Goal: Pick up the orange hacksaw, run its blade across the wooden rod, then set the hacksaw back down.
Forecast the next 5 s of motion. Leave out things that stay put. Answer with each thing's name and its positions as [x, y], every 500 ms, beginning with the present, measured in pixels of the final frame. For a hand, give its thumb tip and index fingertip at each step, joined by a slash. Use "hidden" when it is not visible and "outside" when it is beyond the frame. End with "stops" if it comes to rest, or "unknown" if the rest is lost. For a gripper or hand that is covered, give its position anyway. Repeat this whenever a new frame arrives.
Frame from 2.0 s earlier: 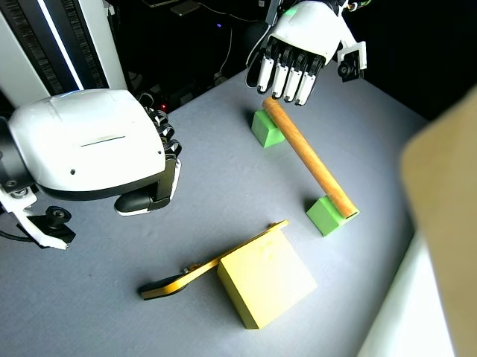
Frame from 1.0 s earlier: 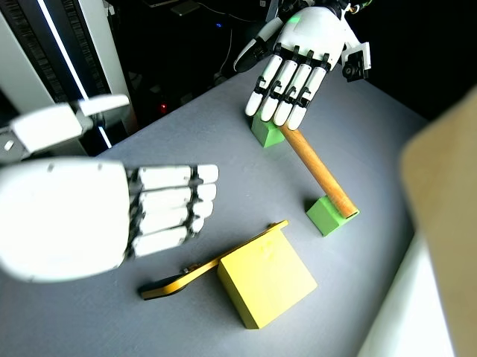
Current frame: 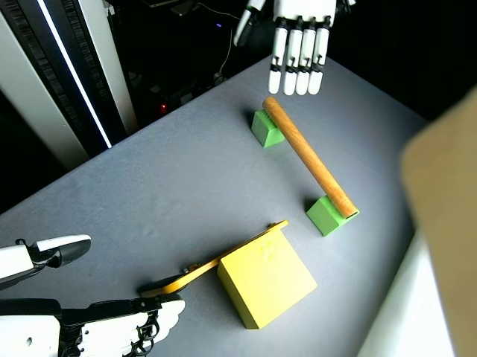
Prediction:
orange hacksaw: [213, 262] [213, 262] [213, 262] [213, 262] [213, 262] [213, 262] [213, 262] [213, 262] [213, 262] [206, 261] [199, 252]
left robot hand: [90, 241]/[183, 302] [96, 241]/[180, 296] [103, 254]/[179, 316] [120, 259]/[187, 323] [134, 259]/[199, 316] [141, 259]/[207, 309] [155, 254]/[222, 299] [168, 251]/[232, 293] [174, 250]/[237, 291] [182, 259]/[224, 277] [186, 258]/[207, 256]
right robot hand: [236, 45]/[273, 92] [227, 55]/[262, 103] [231, 67]/[265, 115] [234, 76]/[266, 122] [235, 78]/[266, 123] stops

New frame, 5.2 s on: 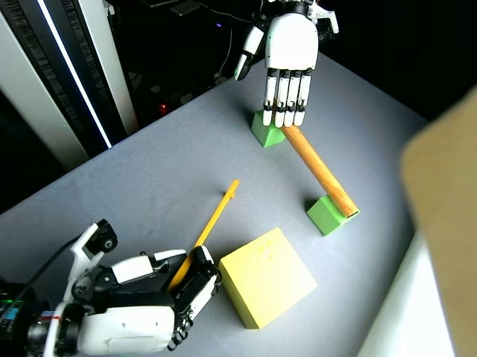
orange hacksaw: [198, 247] [215, 231] [233, 215] [256, 204] [278, 197] [288, 189] [297, 176] [310, 161] [321, 151] [306, 161] [285, 176]
left robot hand: [186, 254]/[201, 248] [197, 239]/[211, 235] [208, 224]/[220, 222] [229, 212]/[241, 211] [258, 202]/[270, 202] [269, 192]/[282, 192] [278, 180]/[291, 180] [290, 168]/[302, 168] [301, 160]/[312, 160] [285, 168]/[296, 168] [263, 181]/[274, 181]

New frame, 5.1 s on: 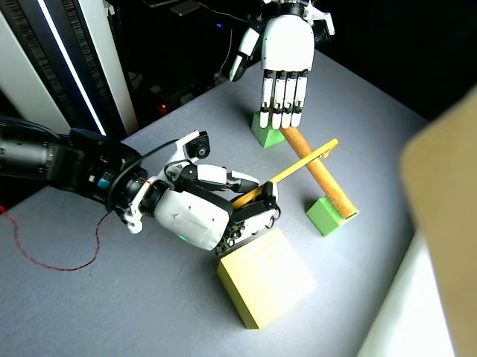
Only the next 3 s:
orange hacksaw: [280, 178] [259, 188] [237, 198] [221, 208] [227, 221] [228, 226] [228, 226]
left robot hand: [259, 183]/[270, 183] [238, 191]/[249, 192] [218, 199]/[229, 201] [202, 204]/[216, 213] [199, 190]/[233, 237] [185, 138]/[252, 227] [153, 106]/[215, 161]
right robot hand: [232, 80]/[263, 126] [232, 81]/[263, 126] [231, 81]/[263, 126] [231, 81]/[263, 127] [229, 82]/[261, 129] [228, 73]/[255, 122] [230, 63]/[249, 109]

